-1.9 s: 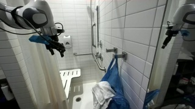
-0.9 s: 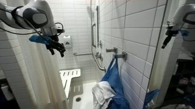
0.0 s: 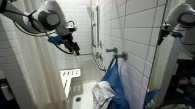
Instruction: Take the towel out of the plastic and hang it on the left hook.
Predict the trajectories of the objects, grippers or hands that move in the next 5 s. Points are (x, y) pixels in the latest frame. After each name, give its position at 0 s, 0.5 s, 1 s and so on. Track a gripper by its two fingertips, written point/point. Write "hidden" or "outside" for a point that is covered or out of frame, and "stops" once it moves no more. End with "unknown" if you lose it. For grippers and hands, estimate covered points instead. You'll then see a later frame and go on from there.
gripper: (79, 55)/(72, 53) (85, 53)/(80, 50) (90, 51)/(87, 47) (92, 52)/(90, 49) (89, 54)/(89, 51) (90, 58)/(90, 56) (92, 61)/(93, 60) (89, 64)/(91, 63) (87, 64)/(91, 63) (79, 71)/(85, 70) (76, 75)/(83, 74)

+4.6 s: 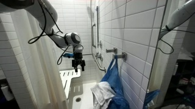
gripper: (77, 72)/(83, 71) (77, 76)/(84, 74) (83, 77)/(89, 75) (90, 79)/(95, 76) (92, 77)/(97, 75) (90, 80)/(94, 77) (88, 84)/(92, 81) (90, 88)/(94, 84) (92, 89)/(96, 85) (92, 90)/(96, 86) (94, 92)/(97, 89)

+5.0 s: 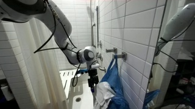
white towel: (103, 95) (102, 95) (102, 95) (102, 95) (102, 93) (101, 89) (101, 84) (100, 79) (96, 69) (96, 58) (89, 55)
gripper: (94, 92)/(97, 89) (95, 92)/(96, 91) (96, 91)/(96, 91) (97, 89)/(97, 88) (99, 82)/(99, 82) (99, 74)/(99, 73) (98, 67)/(98, 67) (94, 60)/(94, 60) (92, 53)/(92, 53) (94, 39)/(93, 39) (88, 37)/(87, 37)

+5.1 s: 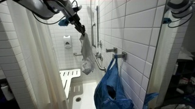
white towel: (87, 54) (87, 47) (90, 40) (92, 36) (90, 36) (91, 36) (91, 36) (92, 36) (92, 37) (94, 36) (98, 35)
gripper: (86, 37)/(86, 37) (85, 28)/(85, 28) (89, 20)/(88, 20) (89, 16)/(89, 16) (89, 15)/(89, 15) (90, 15)/(89, 15) (90, 15)/(89, 15) (90, 16)/(90, 16) (90, 16)/(90, 16) (92, 16)/(91, 16) (97, 15)/(97, 15)

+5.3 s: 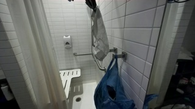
white towel: (100, 35) (100, 32) (105, 33) (104, 36) (105, 38) (106, 40) (107, 41) (107, 43) (109, 45) (111, 45) (112, 44)
gripper: (98, 14)/(98, 14) (100, 12)/(100, 12) (103, 12)/(103, 12) (104, 15)/(103, 15) (102, 19)/(102, 19) (104, 21)/(104, 21) (107, 21)/(107, 21) (108, 24)/(108, 24) (111, 28)/(111, 28) (112, 25)/(112, 25) (112, 22)/(112, 22)

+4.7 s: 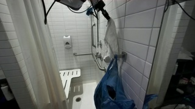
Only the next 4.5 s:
white towel: (112, 44) (112, 44) (111, 43) (111, 42) (111, 41) (111, 41) (111, 41) (110, 50) (109, 56) (109, 56)
gripper: (112, 23)/(112, 23) (111, 23)/(111, 22) (111, 22)/(111, 22) (111, 18)/(110, 18) (110, 20)/(110, 20) (109, 21)/(109, 21) (109, 20)/(109, 20) (109, 20)/(109, 19) (109, 19)/(108, 19) (107, 17)/(104, 17)

